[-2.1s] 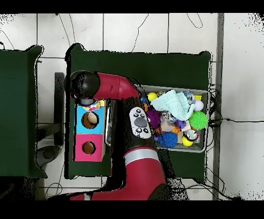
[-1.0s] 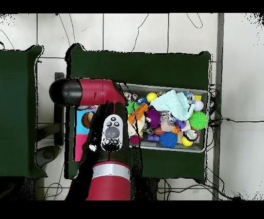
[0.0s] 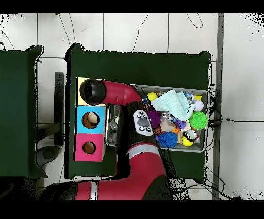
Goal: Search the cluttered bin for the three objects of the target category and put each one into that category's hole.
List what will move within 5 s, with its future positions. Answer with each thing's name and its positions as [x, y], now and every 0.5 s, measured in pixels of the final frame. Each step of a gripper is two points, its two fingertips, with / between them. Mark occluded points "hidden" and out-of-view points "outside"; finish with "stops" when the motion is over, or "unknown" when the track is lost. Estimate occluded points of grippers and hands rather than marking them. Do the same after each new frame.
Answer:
gripper: [95, 87]/[95, 87] [94, 86]/[94, 86] [91, 87]/[94, 87] [91, 87]/[94, 87] [91, 88]/[95, 87] [91, 89]/[96, 88] [91, 89]/[96, 88] [91, 89]/[96, 88] [90, 88]/[96, 87] [96, 81]/[105, 81] [94, 82]/[103, 81]

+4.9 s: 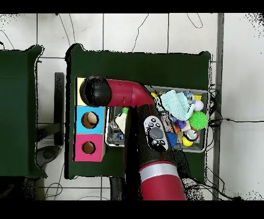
gripper: [95, 81]/[104, 80] [92, 86]/[101, 85] [92, 89]/[101, 88] [92, 90]/[101, 89] [92, 90]/[101, 89] [92, 90]/[101, 89] [93, 91]/[101, 89] [93, 91]/[101, 89] [94, 75]/[102, 73] [96, 74]/[105, 72] [102, 78]/[111, 76]

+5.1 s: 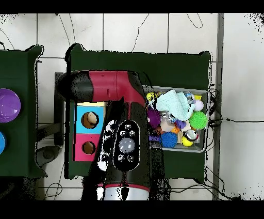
gripper: [104, 78]/[113, 76] [115, 74]/[115, 74] [114, 78]/[114, 78] [114, 81]/[114, 81] [109, 78]/[109, 78] [104, 82]/[104, 82] [99, 85]/[99, 85] [95, 86]/[95, 86] [95, 89]/[95, 89] [96, 93]/[96, 93] [96, 93]/[96, 93]

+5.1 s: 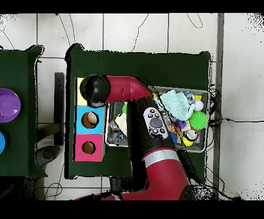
gripper: [96, 93]/[96, 93] [94, 88]/[94, 88] [92, 88]/[92, 88] [92, 86]/[92, 86] [92, 86]/[92, 86] [93, 89]/[93, 89] [98, 88]/[98, 88] [110, 84]/[110, 84] [123, 74]/[123, 74] [139, 72]/[139, 72] [149, 66]/[149, 66]

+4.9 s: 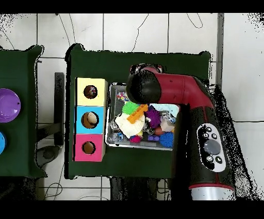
gripper: [149, 66]/[149, 66] [142, 67]/[142, 67] [127, 68]/[136, 67] [124, 68]/[134, 67] [120, 75]/[129, 74] [116, 83]/[125, 81] [121, 87]/[130, 85] [127, 86]/[136, 84] [131, 84]/[139, 82] [131, 87]/[139, 85] [131, 90]/[140, 89]

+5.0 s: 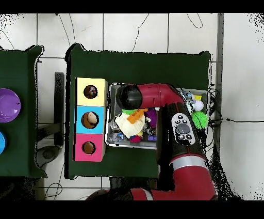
gripper: [131, 90]/[140, 89] [137, 95]/[144, 95] [139, 97]/[147, 97] [130, 94]/[138, 94] [120, 93]/[128, 93] [115, 100]/[122, 99] [117, 107]/[124, 106] [120, 107]/[127, 105] [122, 98]/[130, 96] [128, 94]/[136, 92] [133, 100]/[141, 98]

